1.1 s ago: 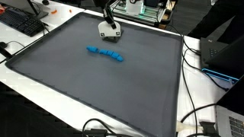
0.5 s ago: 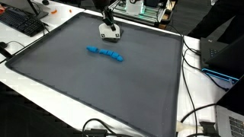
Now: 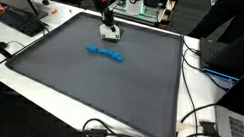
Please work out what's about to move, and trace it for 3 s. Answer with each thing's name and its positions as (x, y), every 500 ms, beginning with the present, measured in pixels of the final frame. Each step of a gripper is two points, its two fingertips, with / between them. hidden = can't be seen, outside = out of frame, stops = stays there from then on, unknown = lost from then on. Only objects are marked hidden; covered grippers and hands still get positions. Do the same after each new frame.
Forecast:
gripper: (114, 31)/(114, 31) (114, 32)/(114, 32) (114, 32)/(114, 32) (115, 29)/(113, 33) (112, 23)/(110, 30) (107, 15)/(107, 23) (101, 8)/(105, 15)

